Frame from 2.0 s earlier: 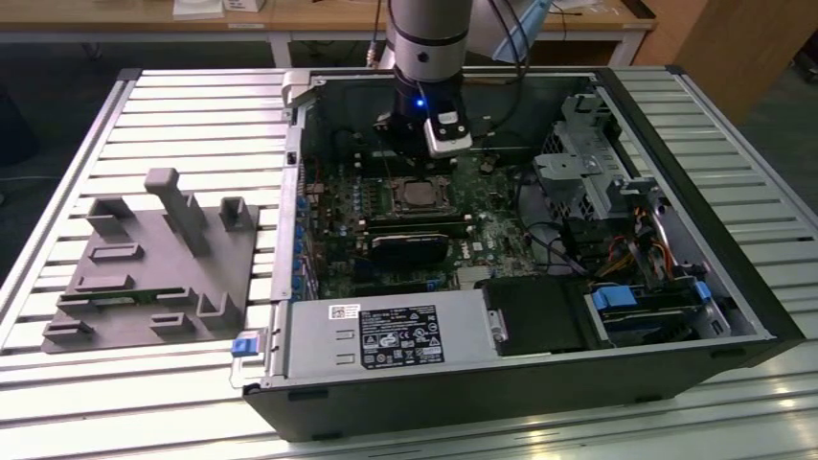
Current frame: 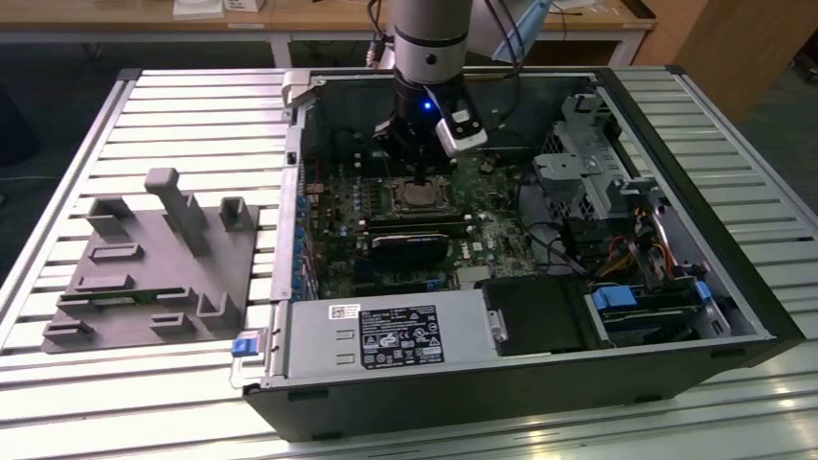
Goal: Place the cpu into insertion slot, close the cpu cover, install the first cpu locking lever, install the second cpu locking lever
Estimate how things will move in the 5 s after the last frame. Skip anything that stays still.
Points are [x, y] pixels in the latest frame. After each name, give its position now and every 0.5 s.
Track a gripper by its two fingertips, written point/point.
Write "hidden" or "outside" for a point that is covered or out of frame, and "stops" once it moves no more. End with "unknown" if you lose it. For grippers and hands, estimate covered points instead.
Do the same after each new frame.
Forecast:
gripper: [421, 189]/[420, 189] [420, 189]/[420, 189] [418, 189]/[418, 189] [415, 189]/[415, 189] [409, 190]/[409, 190] [402, 190]/[401, 190] [396, 191]/[396, 191] [395, 190]/[395, 190] [395, 188]/[395, 188] [395, 184]/[395, 184] [396, 181]/[395, 181]

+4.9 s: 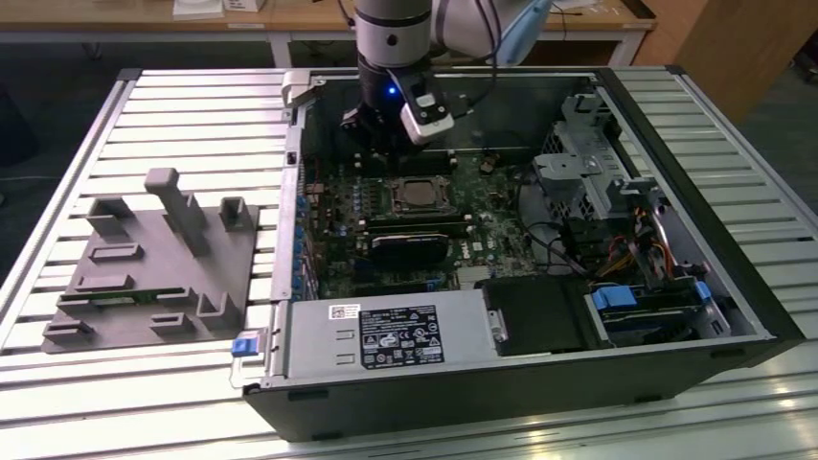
gripper: [395, 181]/[395, 181] [396, 180]/[395, 180] [395, 180]/[395, 180] [390, 180]/[390, 180] [383, 180]/[382, 180] [378, 179]/[377, 179] [375, 171]/[375, 171] [373, 162]/[373, 162] [373, 160]/[372, 160] [379, 160]/[379, 160] [391, 159]/[390, 159]

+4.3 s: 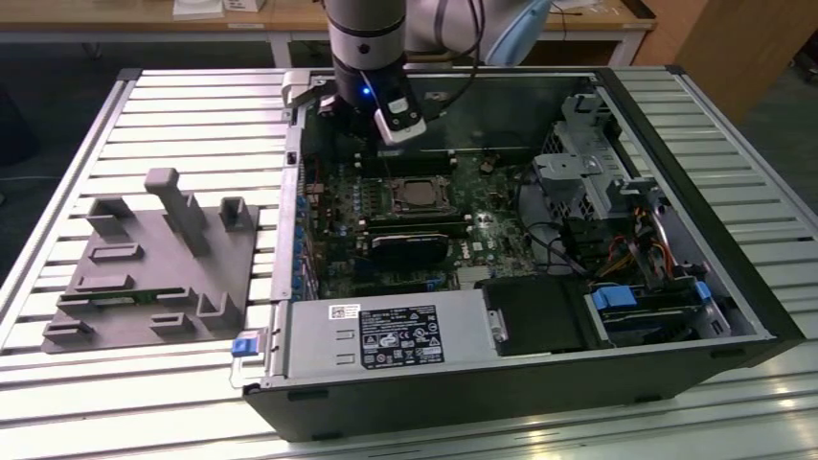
thin metal CPU locking lever: [387, 166] [395, 166] [409, 168] stops
gripper: [375, 160]/[375, 160] [386, 160]/[386, 160] [398, 159]/[398, 159] [408, 159]/[407, 159] [410, 159]/[409, 159] [412, 162]/[412, 162] [415, 166]/[415, 166] [418, 167]/[418, 167] stops

